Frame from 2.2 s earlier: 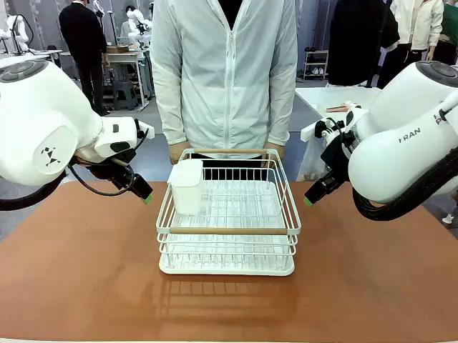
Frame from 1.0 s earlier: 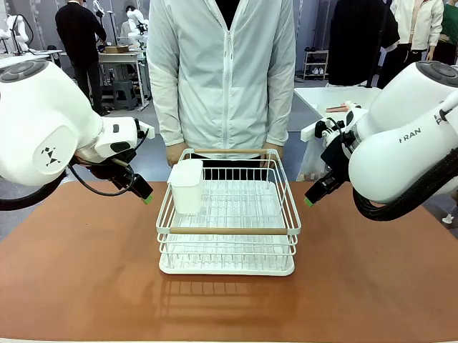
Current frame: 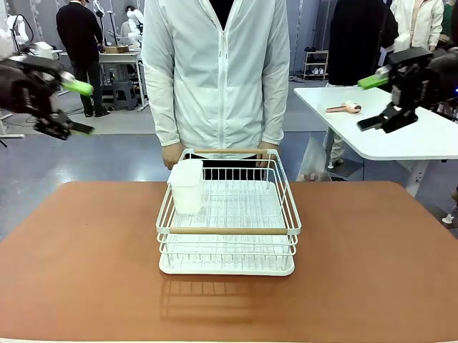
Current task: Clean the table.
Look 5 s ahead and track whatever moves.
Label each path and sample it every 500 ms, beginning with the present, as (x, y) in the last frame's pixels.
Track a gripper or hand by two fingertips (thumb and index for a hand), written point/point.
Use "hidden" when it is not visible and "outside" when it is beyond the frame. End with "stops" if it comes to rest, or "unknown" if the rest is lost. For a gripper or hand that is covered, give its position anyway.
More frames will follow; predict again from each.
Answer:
pink lint roller: (345, 108) (345, 108) (345, 108) (345, 108) (345, 108) (345, 108) (345, 108) (310, 104) (275, 100) (240, 96) (136, 119)
hand on the left: (179, 166)/(174, 171) (179, 166)/(174, 171) (180, 165)/(175, 170) (180, 165)/(175, 170) (180, 167)/(175, 172) (232, 160)/(226, 166) (283, 153)/(278, 160) (267, 135)/(262, 142) (251, 117)/(247, 123) (235, 99)/(232, 105) (133, 115)/(122, 112)
hand on the right: (257, 164)/(261, 169) (257, 163)/(261, 168) (256, 163)/(261, 168) (257, 161)/(262, 166) (263, 154)/(268, 157) (297, 131)/(304, 132) (331, 107)/(340, 106) (302, 103)/(310, 100) (274, 99)/(280, 93) (245, 95)/(250, 86) (268, 145)/(270, 151)
robot's left gripper: (90, 94)/(93, 131) outside/(2, 118) outside outside outside stops
robot's right gripper: (360, 125)/(363, 86) (425, 126)/(429, 84) outside outside stops

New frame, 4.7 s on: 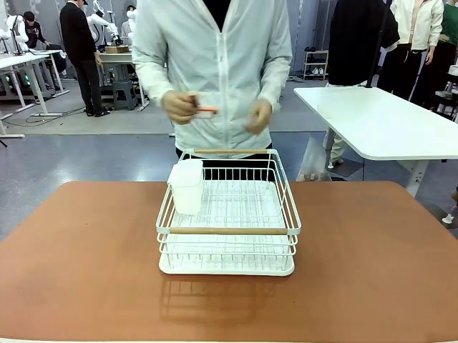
pink lint roller: (202, 106) (92, 127) (72, 136) (72, 136) (74, 137) (74, 139) (76, 140) (77, 141) (75, 144) (73, 148) (73, 147)
hand on the left: (197, 104)/(193, 99) (90, 121)/(75, 121) (72, 129)/(60, 131) (73, 129)/(61, 131) (74, 130)/(61, 131) (74, 132)/(61, 134) (76, 132)/(62, 135) (77, 134)/(63, 136) (75, 137)/(61, 140) stops
hand on the right: (248, 126)/(250, 131) (281, 157)/(283, 164) (295, 169)/(294, 174) (294, 170)/(293, 176) (290, 172)/(289, 178) (286, 172)/(287, 178) stops
robot's left gripper: outside outside outside outside outside outside outside (12, 108)/outside (39, 105)/(26, 146) (52, 113)/(39, 151) (57, 119)/(46, 152)

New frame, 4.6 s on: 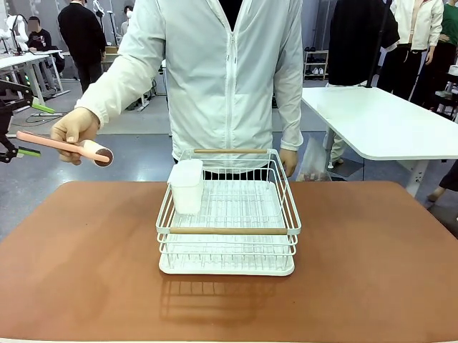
white wire dish rack: (228, 212) (228, 212) (228, 212) (228, 212) (228, 212) (228, 212) (228, 212) (228, 212) (228, 210) (249, 183) (283, 145)
hand on the left: (72, 141)/(58, 144) (73, 140)/(60, 142) (75, 138)/(61, 140) (94, 144)/(82, 146) (140, 162)/(131, 166) (176, 166)/(170, 172) (176, 168)/(170, 175) (172, 180)/(166, 189) (176, 175)/(168, 184) (193, 159)/(186, 169) (217, 138)/(213, 149)
hand on the right: (283, 171)/(287, 177) (283, 171)/(287, 177) (283, 171)/(287, 177) (283, 171)/(287, 177) (282, 171)/(286, 178) (282, 171)/(286, 177) (283, 169)/(287, 176) (290, 182)/(287, 196) (273, 180)/(282, 190) (281, 160)/(293, 170) (302, 133)/(313, 144)
robot's left gripper: (53, 114)/(40, 152) (58, 121)/(48, 151) (59, 131)/(55, 142) stops

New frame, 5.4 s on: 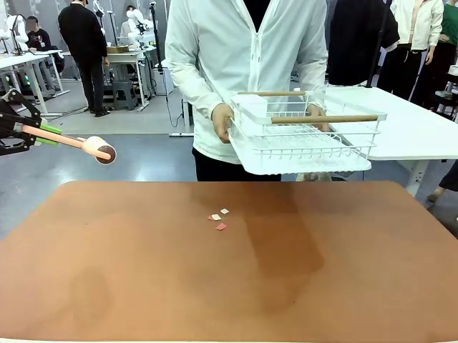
white wire dish rack: (302, 134) (271, 114) (236, 99) (221, 99) (224, 102) (226, 103) stops
pink lint roller: (76, 144) (76, 142) (84, 139) (110, 152) (112, 156) (117, 162) (143, 183) (159, 192) (170, 204) (184, 210) (203, 212)
hand on the left: (232, 128)/(228, 142) (215, 116)/(212, 127) (194, 101)/(190, 111) (186, 97)/(182, 107) (189, 98)/(185, 108) stops
hand on the right: (313, 122)/(324, 132) (283, 108)/(293, 115) (253, 94)/(261, 101) (250, 94)/(256, 101) (253, 95)/(260, 104) stops
robot's left gripper: (60, 134)/(57, 141) (59, 133)/(57, 141) (74, 123)/(70, 129) (99, 135)/(95, 138) (101, 140)/(97, 144) (106, 147)/(102, 150) (139, 174)/(135, 178) (149, 179)/(146, 182) (160, 189)/(157, 193) (170, 198)/(167, 201) (190, 201)/(187, 205)

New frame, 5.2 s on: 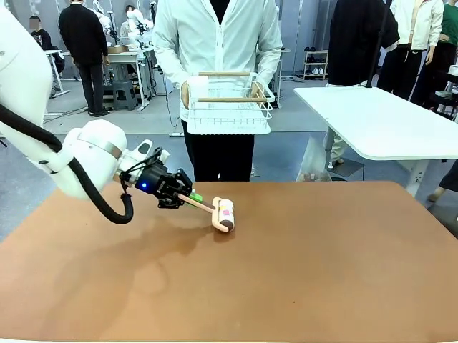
white wire dish rack: (230, 104) (230, 104) (230, 105) (230, 106) (230, 105) (231, 106) (231, 107) (233, 108) (235, 112) (229, 133) (225, 171)
pink lint roller: (213, 212) (238, 213) (251, 211) (242, 185) (211, 173) (134, 152) (85, 144) (93, 146) stops
hand on the left: (191, 99)/(188, 109) (191, 99)/(188, 109) (192, 100)/(188, 110) (192, 100)/(188, 110) (193, 99)/(188, 109) (193, 100)/(189, 109) (194, 100)/(189, 109) (196, 101)/(191, 110) (201, 102)/(195, 111) (196, 115)/(189, 124) (182, 143)/(174, 151)
hand on the right: (253, 97)/(261, 106) (252, 98)/(261, 107) (252, 99)/(261, 108) (254, 98)/(262, 108) (255, 98)/(263, 107) (256, 99)/(264, 107) (257, 99)/(265, 108) (258, 100)/(267, 109) (262, 103)/(271, 111) (263, 116)/(272, 125) (264, 143)/(273, 154)
robot's left gripper: (199, 202)/(196, 206) (225, 203)/(222, 207) (241, 204)/(238, 207) (230, 170)/(226, 174) (203, 162)/(199, 166) (103, 128)/(97, 131) (83, 129)/(76, 130) (88, 129)/(81, 131) stops

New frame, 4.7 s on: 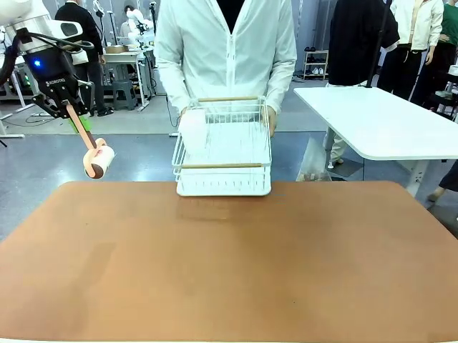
white wire dish rack: (223, 147) (226, 187) (230, 209) stops
pink lint roller: (92, 146) (92, 146) (92, 146) (92, 146) (92, 146) (92, 146) (97, 146) (104, 146) (110, 149) (113, 156) (113, 168)
hand on the left: (188, 126)/(181, 134) (177, 154)/(169, 162) (175, 166)/(169, 176) (178, 160)/(172, 167) (199, 164)/(194, 170) (190, 168)/(185, 174) (175, 170)/(169, 176) (174, 174)/(168, 179) stops
hand on the right: (263, 126)/(271, 136) (265, 155)/(273, 166) (281, 163)/(289, 177) (294, 165)/(297, 174) (290, 171)/(293, 177) (282, 173)/(286, 179) (275, 172)/(279, 178) (267, 172)/(271, 178) (261, 172)/(265, 178) stops
robot's left gripper: (88, 130)/(81, 131) (88, 130)/(81, 131) (88, 130)/(81, 131) (88, 130)/(81, 131) (88, 130)/(81, 131) (88, 130)/(81, 131) (90, 129)/(83, 130) (97, 128)/(91, 131) (107, 137)/(104, 142) (104, 138)/(102, 143) (107, 163)/(105, 168)

